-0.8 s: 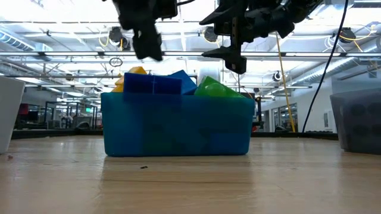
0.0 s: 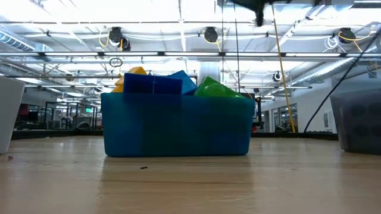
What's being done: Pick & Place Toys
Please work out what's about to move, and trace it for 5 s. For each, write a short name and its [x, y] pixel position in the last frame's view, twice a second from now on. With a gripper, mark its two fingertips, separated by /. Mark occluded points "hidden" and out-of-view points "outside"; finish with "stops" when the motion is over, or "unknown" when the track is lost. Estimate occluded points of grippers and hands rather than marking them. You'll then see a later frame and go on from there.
robot's left gripper: outside outside outside [100, 20]/[99, 15] [104, 44]/[104, 39] [105, 57]/[105, 53] stops
robot's right gripper: outside outside [277, 5]/[277, 5] [276, 35]/[276, 35] [276, 52]/[276, 52] [275, 63]/[275, 63] stops

